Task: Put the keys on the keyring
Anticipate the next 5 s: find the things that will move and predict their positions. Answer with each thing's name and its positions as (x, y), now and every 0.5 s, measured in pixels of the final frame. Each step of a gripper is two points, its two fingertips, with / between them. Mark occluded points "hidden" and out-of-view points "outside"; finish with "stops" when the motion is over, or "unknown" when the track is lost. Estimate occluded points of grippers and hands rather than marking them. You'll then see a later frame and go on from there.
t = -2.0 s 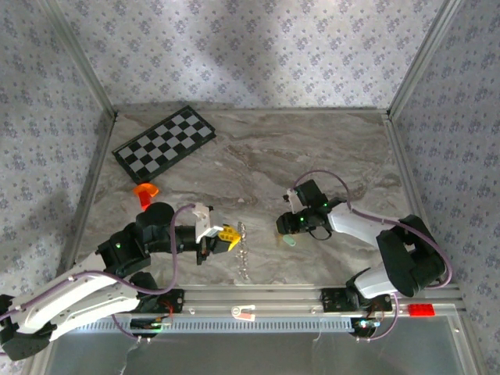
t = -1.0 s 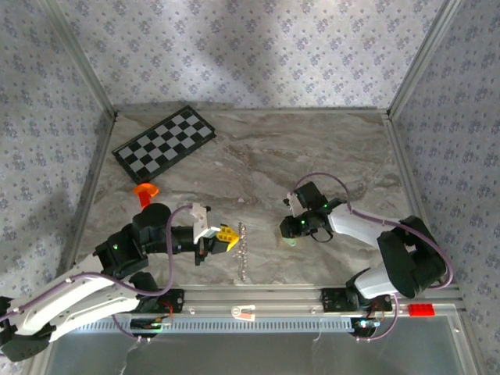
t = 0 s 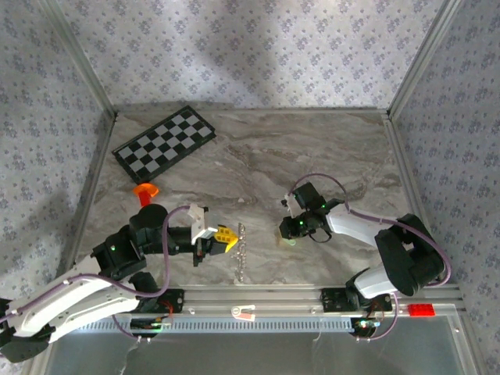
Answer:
large metal keyring with small rings: (241, 252) (240, 252) (239, 253) (239, 253) (238, 254) (236, 251) (234, 246) stops
key with green tag: (286, 240) (286, 240) (282, 236) (278, 232) (269, 231) (268, 234) (270, 238) (272, 244) (277, 249) (281, 250) (281, 251)
robot's left gripper: (236, 238)/(236, 238) (236, 238)/(236, 238) (235, 238)/(235, 239) (235, 239)/(235, 239) (234, 239)/(234, 239) (233, 239)/(233, 239) (229, 233)/(229, 233) stops
robot's right gripper: (282, 234)/(284, 233) (282, 234)/(285, 233) (283, 235)/(284, 234) (278, 230)/(278, 230) (268, 224)/(268, 223) (259, 233)/(260, 233) (266, 231)/(267, 231) (275, 240)/(275, 240) (277, 243)/(277, 243) (276, 244)/(280, 242) (274, 238)/(285, 232)

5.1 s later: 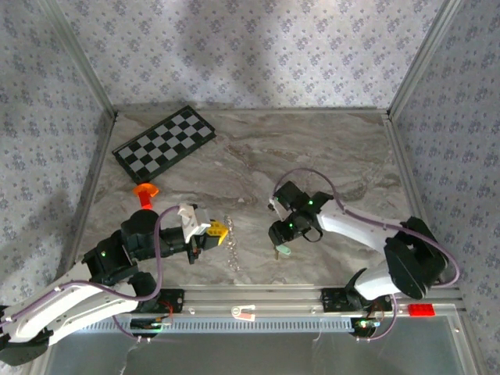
robot's right gripper: (274, 239)/(285, 234) (277, 246)/(285, 242) (274, 244)/(279, 241) (276, 243)/(277, 243) (281, 243)/(281, 243) (284, 239)/(284, 239) (283, 241)/(286, 238) (280, 242)/(290, 235) (282, 246)/(295, 242) (280, 241)/(290, 238) (282, 242)/(286, 240)

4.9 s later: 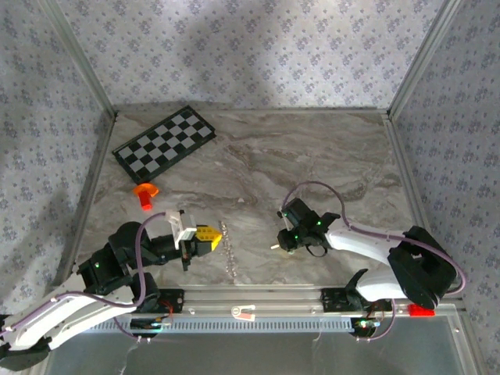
key with green tag: (284, 248) (284, 248) (287, 253) (291, 259) (295, 264) (295, 264) (295, 264) (295, 264) (295, 263) (291, 259) (290, 257)
robot's right gripper: (282, 242)/(286, 240) (285, 241)/(285, 241) (288, 250)/(288, 250) (294, 261)/(294, 261) (291, 259)/(293, 258) (287, 255)/(296, 252) (287, 258)/(296, 256) (289, 257)/(294, 256) (293, 256)/(293, 256) (291, 250)/(291, 250) (291, 249)/(291, 249)

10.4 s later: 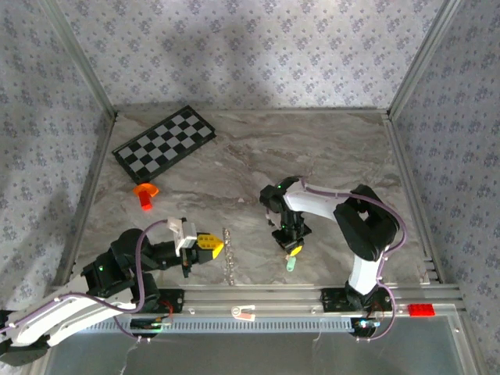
key with green tag: (291, 261) (291, 261) (291, 261) (291, 261) (291, 261) (291, 261) (286, 260) (276, 243) (260, 240) (253, 240) (250, 245)
robot's right gripper: (293, 254)/(293, 254) (292, 253)/(294, 252) (288, 254)/(298, 250) (288, 252)/(296, 250) (289, 253)/(294, 251) (291, 253)/(293, 252) (288, 250)/(288, 249) (273, 237)/(273, 236) (258, 231)/(258, 231) (250, 233)/(250, 233) (248, 238)/(248, 238)

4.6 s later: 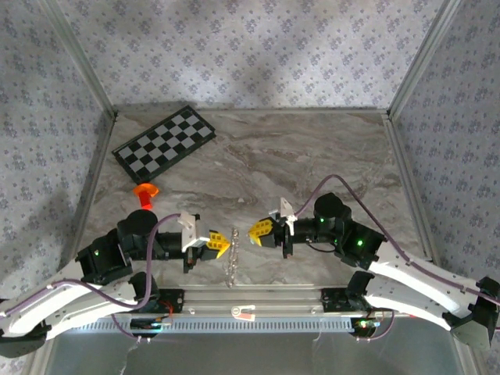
key with green tag: (252, 240) (249, 246) (244, 246) (243, 245) stops
robot's right gripper: (250, 234)/(250, 234) (247, 240)/(247, 240) (242, 242)/(242, 241) (241, 238)/(241, 237) stops

